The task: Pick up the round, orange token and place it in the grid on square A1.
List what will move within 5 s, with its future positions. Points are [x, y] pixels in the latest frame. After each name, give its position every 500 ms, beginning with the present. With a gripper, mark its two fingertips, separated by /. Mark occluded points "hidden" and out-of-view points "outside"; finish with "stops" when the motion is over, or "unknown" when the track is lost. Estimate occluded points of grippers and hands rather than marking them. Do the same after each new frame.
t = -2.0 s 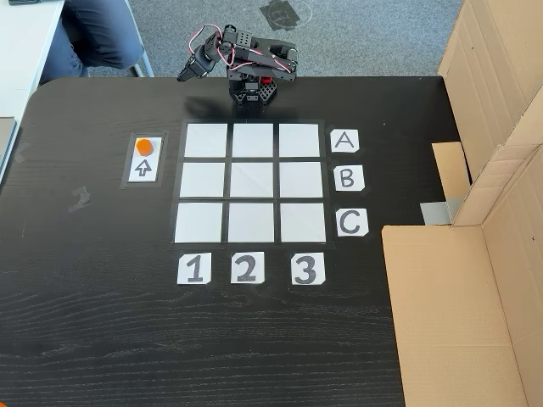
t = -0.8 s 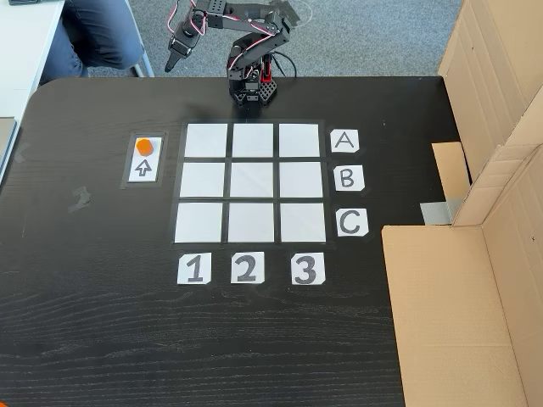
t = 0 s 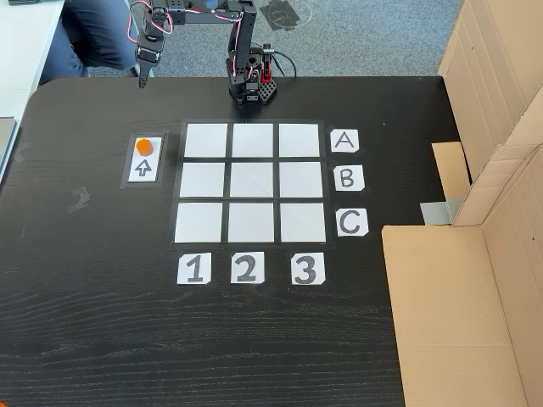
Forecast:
round orange token: [144, 148] [144, 148] [144, 148] [144, 148] [144, 148] [144, 148] [140, 144] [132, 137] [134, 123] [149, 99] [183, 107]
gripper: [146, 81]/[148, 70] [142, 104]/[142, 91] [143, 125]/[142, 111] [149, 142]/[146, 126] [148, 146]/[145, 131] [146, 149]/[143, 134] [146, 150]/[145, 140] [144, 148]/[143, 139] [131, 129]/[130, 120] [156, 104]/[154, 96] [191, 109]/[187, 101]

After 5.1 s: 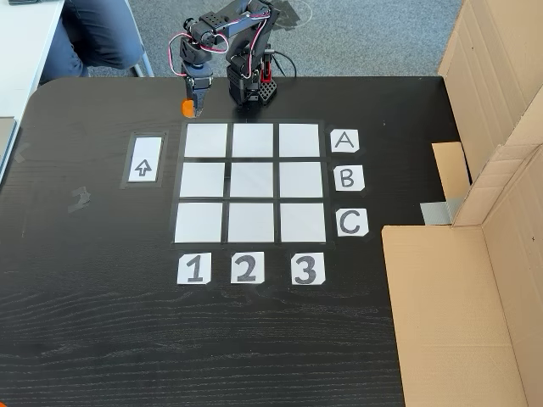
round orange token: [189, 109] [204, 118] [206, 126] [205, 130] [204, 132] stops
gripper: [196, 111]/[192, 103] [212, 121]/[207, 113] [213, 127]/[208, 119] [212, 131]/[206, 123] [209, 134]/[204, 126] [209, 135]/[204, 127] [209, 135]/[202, 124] [208, 135]/[199, 121] [197, 131]/[188, 116] [175, 113]/[167, 100] [156, 71]/[152, 59]

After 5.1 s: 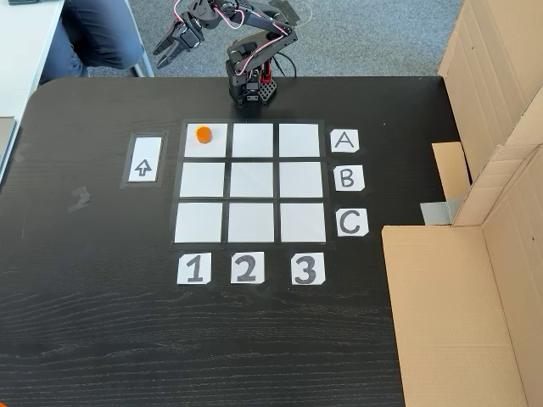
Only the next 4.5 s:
gripper: [156, 63]/[154, 52] [174, 33]/[178, 23] [180, 43]/[181, 41] [183, 53]/[183, 53] [178, 59]/[178, 59] [179, 69]/[179, 69] [179, 68]/[179, 68] stops

